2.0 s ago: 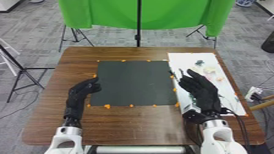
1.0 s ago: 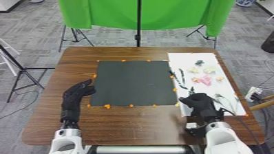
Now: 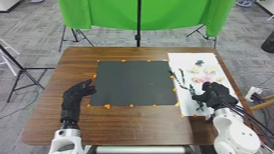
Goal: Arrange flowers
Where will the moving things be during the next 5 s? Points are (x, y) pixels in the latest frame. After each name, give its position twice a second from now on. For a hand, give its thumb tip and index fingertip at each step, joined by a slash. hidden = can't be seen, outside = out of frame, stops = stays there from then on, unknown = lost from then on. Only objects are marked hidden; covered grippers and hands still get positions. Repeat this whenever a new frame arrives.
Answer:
leafy green sprig: (197, 98) (197, 98) (198, 100) (182, 86) (137, 90) (114, 93) (111, 95) (109, 99) (107, 99) (108, 97) (110, 96)
left hand: (96, 91)/(92, 80) (96, 91)/(92, 80) (95, 90)/(91, 79) (91, 88)/(87, 78) (78, 85)/(75, 76) (79, 85)/(76, 77) (84, 85)/(81, 76) (86, 85)/(83, 76) (86, 85)/(83, 76) (86, 85)/(81, 75) (85, 86)/(80, 75)
right hand: (192, 98)/(203, 88) (190, 102)/(198, 92) (194, 100)/(200, 94) (179, 87)/(185, 81) (135, 88)/(139, 83) (112, 90)/(116, 85) (109, 89)/(114, 84) (103, 89)/(111, 85) (97, 91)/(105, 84) (96, 93)/(103, 84) (97, 80)/(103, 71)

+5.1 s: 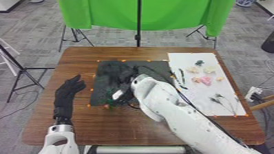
thin branched sprig with buds: (224, 104) (224, 104) (224, 104) (225, 104) (213, 94) (169, 83) (135, 89) (132, 91) (128, 93) stops
left hand: (85, 86)/(80, 75) (85, 88)/(80, 77) (84, 90)/(79, 80) (84, 92)/(79, 81) (84, 92)/(79, 82) (87, 92)/(82, 81) (90, 91)/(85, 81) (91, 92)/(86, 82) stops
right hand: (97, 77)/(103, 68) (142, 88)/(149, 80) (187, 98)/(196, 91) (224, 105)/(233, 100) (212, 94)/(217, 89) (166, 82)/(170, 79) (132, 88)/(137, 84) (129, 89)/(134, 85) (126, 90)/(131, 86) (140, 90)/(150, 85) (130, 98)/(140, 91)

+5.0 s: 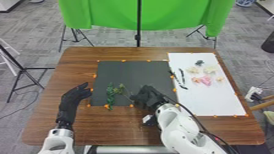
V-shaped dark green sprig: (179, 79) (179, 79) (179, 79) (179, 79) (179, 80) (179, 84) (177, 84) (179, 86) (183, 86) stops
right hand: (130, 98)/(140, 91) (145, 89)/(156, 83) (160, 81)/(171, 74) (172, 75)/(183, 68) (173, 80)/(180, 71) (173, 79)/(176, 72) (167, 77)/(173, 71) (164, 76)/(173, 71) (175, 74)/(188, 70) (176, 78)/(189, 72) (178, 82)/(187, 74)

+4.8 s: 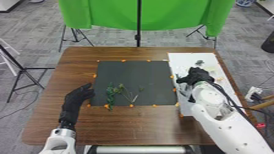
V-shaped dark green sprig: (183, 86) (183, 86) (183, 87) (170, 90) (161, 92) (158, 92) stops
right hand: (177, 81)/(189, 74) (179, 82)/(184, 76) (178, 83)/(182, 77) (165, 84)/(169, 78) (155, 89)/(158, 82) (152, 93)/(158, 85) (152, 92)/(159, 83) (150, 88)/(159, 81) (144, 96)/(150, 89) (151, 89)/(155, 84) (176, 80)/(179, 73)

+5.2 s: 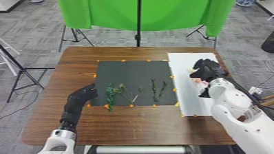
peach flower with yellow centre: (196, 80) (196, 80) (182, 75) (145, 80) (108, 86) (101, 90) (102, 94) (103, 97) stops
pink flower: (206, 80) hidden hidden hidden (206, 80) (206, 80) (206, 80) (206, 80) (206, 80) (207, 81) (191, 81)
left hand: (97, 95)/(95, 84) (97, 93)/(94, 83) (74, 86)/(69, 77) (73, 85)/(68, 76) (72, 84)/(67, 75) (73, 84)/(67, 75) (74, 84)/(68, 75) (75, 85)/(68, 76) (75, 87)/(68, 79) (78, 88)/(70, 79) (78, 88)/(70, 79)
right hand: (190, 76)/(194, 68) (192, 83)/(197, 77) (181, 77)/(184, 72) (145, 81)/(144, 76) (108, 86)/(105, 79) (105, 76)/(103, 69) (112, 63)/(110, 55) (136, 53)/(137, 45) (196, 64)/(201, 56) (202, 81)/(206, 75) (188, 81)/(189, 76)

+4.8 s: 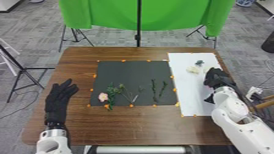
pink flower: (208, 83) (166, 78) (123, 74) (115, 76) (115, 78) (114, 79) stops
small pale yellow flower: hidden hidden (220, 79) (220, 79) hidden hidden hidden (220, 79) (220, 79) (220, 78) (160, 66)
right hand: (205, 83)/(207, 78) (162, 78)/(161, 73) (120, 72)/(116, 67) (113, 74)/(109, 69) (121, 69)/(119, 63) (132, 58)/(132, 50) (163, 49)/(165, 39) (210, 69)/(217, 61) (218, 81)/(221, 76) (220, 80)/(223, 75) (162, 67)/(163, 62)

